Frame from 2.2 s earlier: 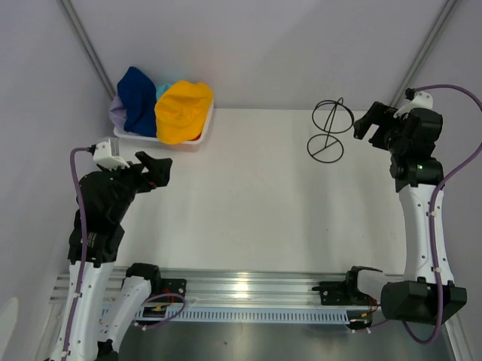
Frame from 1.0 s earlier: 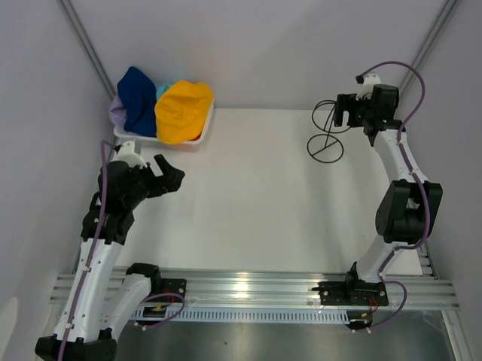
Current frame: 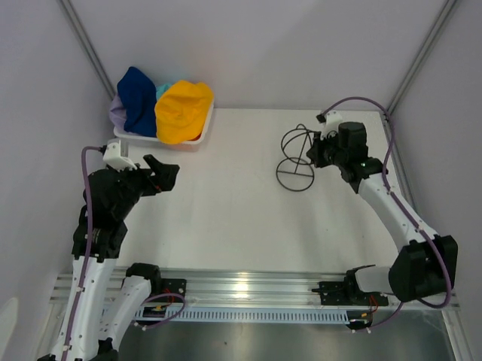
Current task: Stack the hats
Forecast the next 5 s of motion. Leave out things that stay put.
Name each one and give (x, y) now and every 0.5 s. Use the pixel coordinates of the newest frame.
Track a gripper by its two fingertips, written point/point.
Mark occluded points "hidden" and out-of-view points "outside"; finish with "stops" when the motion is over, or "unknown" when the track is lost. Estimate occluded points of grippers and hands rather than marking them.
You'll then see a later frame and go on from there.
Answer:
black wire hat stand: (297, 157) (275, 190) (264, 202) (234, 200) (198, 199) (195, 202) stops
yellow bucket hat: (183, 111) (183, 111) (183, 111) (183, 111) (183, 111) (183, 111) (183, 111) (183, 111) (184, 112) (184, 111) (180, 101)
robot's left gripper: (152, 169)/(177, 165) (151, 179)/(176, 176) (150, 179)/(175, 176) (131, 167)/(159, 159) (110, 166)/(138, 152) (126, 139)/(155, 130) (139, 108)/(167, 103) (161, 93)/(185, 87) (156, 100)/(176, 100) (176, 102)/(176, 102) (167, 82)/(167, 82)
robot's right gripper: (309, 153)/(309, 153) (276, 197)/(276, 197) (275, 202)/(275, 202) (230, 196)/(230, 196) (191, 199)/(191, 198) (205, 181)/(223, 161) (269, 128)/(295, 123) (299, 142)/(323, 145) (302, 140)/(326, 145) (309, 138)/(334, 144) (299, 133)/(323, 137)

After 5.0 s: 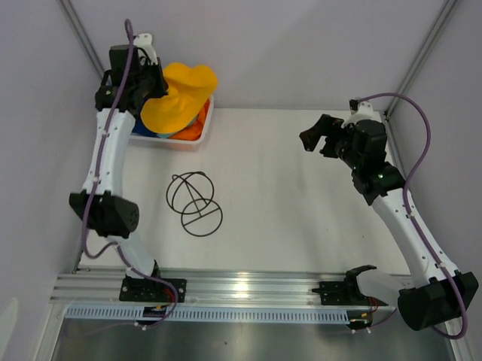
yellow bucket hat: (178, 99) (204, 161) (196, 189) (196, 188) (189, 180) (182, 172) (188, 180) (196, 191) (196, 194) (201, 200) (197, 202)
robot's left gripper: (167, 85)/(167, 85) (173, 142)/(173, 142) (177, 169)/(177, 169) (175, 169)/(175, 169) (170, 171)/(170, 171) (149, 147)/(149, 147) (165, 162)/(165, 162) (148, 176)/(176, 175) (141, 182)/(162, 166) (146, 202)/(162, 184) (145, 168)/(168, 165)
robot's right gripper: (301, 134)/(325, 138) (270, 126)/(290, 126) (256, 147)/(275, 148) (231, 165)/(246, 175) (228, 161)/(228, 161) (214, 142)/(214, 142) (224, 155)/(224, 155) (234, 171)/(234, 171) (220, 166)/(220, 166) (225, 181)/(225, 181) (224, 173)/(236, 178)

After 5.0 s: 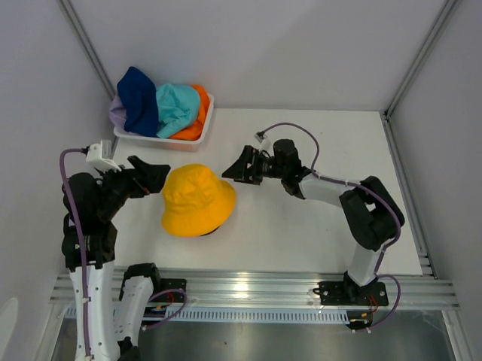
dark blue bucket hat: (139, 102) (139, 102) (139, 102) (139, 102) (139, 102) (139, 102) (139, 102) (138, 102) (133, 100) (138, 119) (161, 152)
robot's left gripper: (144, 169)/(167, 165) (155, 165)/(177, 166) (140, 172)/(164, 167) (134, 173)/(159, 165) (135, 170)/(160, 161) (124, 128)/(146, 113) (127, 121)/(143, 107) (130, 115)/(131, 114) (125, 109)/(125, 109) (123, 96)/(123, 96) (147, 142)/(147, 142)
robot's right gripper: (223, 174)/(234, 178) (228, 189)/(241, 197) (221, 211)/(230, 218) (224, 216)/(224, 216) (219, 210)/(237, 212) (279, 154)/(298, 158) (275, 149)/(294, 154) (273, 133)/(291, 138) (267, 124)/(282, 129) (226, 113)/(237, 113) (189, 153)/(196, 161)

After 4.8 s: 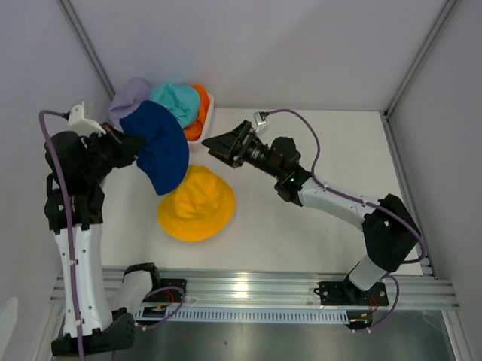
yellow bucket hat: (196, 204) (196, 204) (196, 204) (198, 203) (201, 202) (205, 201) (206, 201) (206, 201) (206, 202) (203, 202) (201, 201)
dark blue bucket hat: (158, 145) (165, 160) (177, 180) (194, 191) (207, 194) (211, 194) (213, 194) (212, 194) (212, 195) (208, 197) (204, 197)
robot's left gripper: (143, 137)/(143, 137) (154, 151)/(154, 151) (154, 173)/(154, 173) (171, 189)/(171, 189) (144, 181)/(168, 177) (160, 206)/(174, 193) (170, 196)/(179, 185) (174, 196)/(181, 185) (176, 192)/(176, 192) (165, 195)/(165, 195) (166, 201)/(166, 201)
robot's right gripper: (203, 141)/(209, 149) (181, 151)/(188, 159) (195, 173)/(195, 173) (214, 186)/(214, 186) (241, 182)/(241, 182) (244, 195)/(244, 195) (244, 195)/(244, 195) (241, 194)/(241, 194) stops

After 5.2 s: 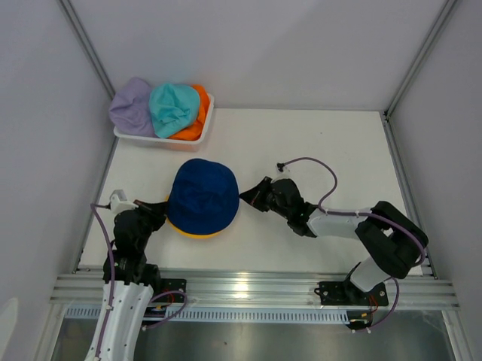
robot's left gripper: (166, 203)/(166, 203) (163, 209)/(163, 209) (155, 206)/(165, 197) (145, 185)/(162, 173) (139, 189)/(155, 174) (157, 193)/(167, 179) (163, 185)/(168, 177) (164, 185)/(164, 185) (163, 199)/(163, 199) (164, 204)/(164, 204) (154, 206)/(161, 193)
robot's right gripper: (240, 195)/(240, 195) (241, 194)/(241, 194) (236, 153)/(242, 154) (216, 171)/(222, 172) (194, 166)/(201, 167) (215, 135)/(225, 138) (244, 172)/(255, 178) (234, 188)/(244, 195) (227, 192)/(235, 200) (227, 199)/(227, 199) (225, 180)/(235, 187)

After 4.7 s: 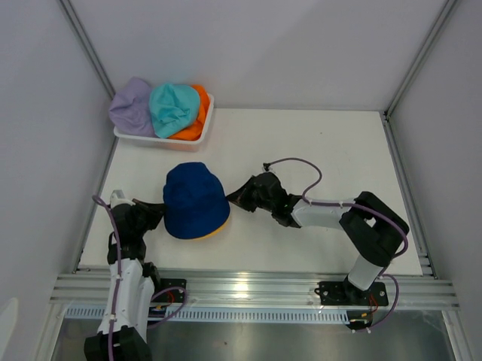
turquoise bucket hat: (174, 109) (174, 109) (174, 109) (174, 109) (174, 109) (176, 122) (179, 135) (179, 142) (177, 141) (181, 141) (185, 161)
robot's left gripper: (165, 205)/(165, 205) (129, 176)/(144, 158) (130, 115)/(149, 101) (147, 111)/(164, 100) (159, 107)/(159, 107) (140, 74)/(140, 74) (164, 118)/(164, 118) (165, 128)/(165, 128) (165, 122)/(165, 122) (151, 119)/(151, 119) (146, 120)/(146, 120)
robot's right gripper: (228, 197)/(228, 197) (240, 163)/(258, 171) (274, 130)/(293, 138) (272, 127)/(289, 134) (276, 116)/(292, 124) (251, 121)/(267, 126) (228, 127)/(236, 122) (213, 142)/(224, 137) (208, 146)/(214, 143) (211, 146)/(211, 146) (210, 156)/(210, 156)

